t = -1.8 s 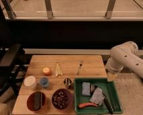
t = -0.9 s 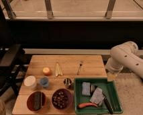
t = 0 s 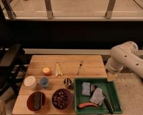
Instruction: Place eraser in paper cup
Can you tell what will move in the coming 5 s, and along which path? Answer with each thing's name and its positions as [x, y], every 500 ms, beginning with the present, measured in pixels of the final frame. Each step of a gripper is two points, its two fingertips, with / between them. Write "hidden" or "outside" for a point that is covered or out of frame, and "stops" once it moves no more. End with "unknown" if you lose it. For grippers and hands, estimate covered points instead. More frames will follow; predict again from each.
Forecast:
robot's right gripper: [110, 81]/[106, 68] [106, 79]/[101, 66] [93, 75]/[86, 63] [85, 80]/[74, 70] [85, 81]/[72, 73] [81, 82]/[67, 76] [70, 83]/[56, 79] [60, 87]/[46, 83] [51, 90]/[36, 87] [51, 90]/[36, 87] [45, 92]/[30, 91]

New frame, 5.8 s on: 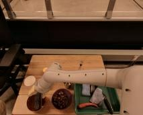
black whiteboard eraser: [38, 100] [38, 100] [38, 100] [38, 100] [35, 101] [36, 95] [37, 85] [38, 76] [38, 75] [38, 73] [35, 73]
robot's right gripper: [44, 97]/[29, 95] [44, 99]/[30, 97] [44, 100]/[30, 98] [43, 101]/[30, 99] [38, 100]/[34, 100] [38, 95]/[36, 94] [40, 83]/[38, 82] [41, 76]/[39, 75] [41, 76]/[39, 75] [42, 72]/[40, 72] [38, 71]/[36, 71]

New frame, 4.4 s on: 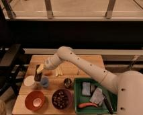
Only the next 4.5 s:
black whiteboard eraser: [38, 73] [35, 73] [32, 73] [31, 72] [31, 71] [31, 70] [30, 70] [27, 71] [25, 74] [28, 75]
robot's right gripper: [42, 73]/[40, 73] [39, 71]/[38, 71] [35, 72]/[34, 72] [35, 72]/[34, 72] [35, 71]/[33, 72] [35, 70]/[34, 71] [33, 70]/[32, 71] [32, 70]/[28, 73] [30, 73]/[27, 76] [32, 74]/[29, 77]

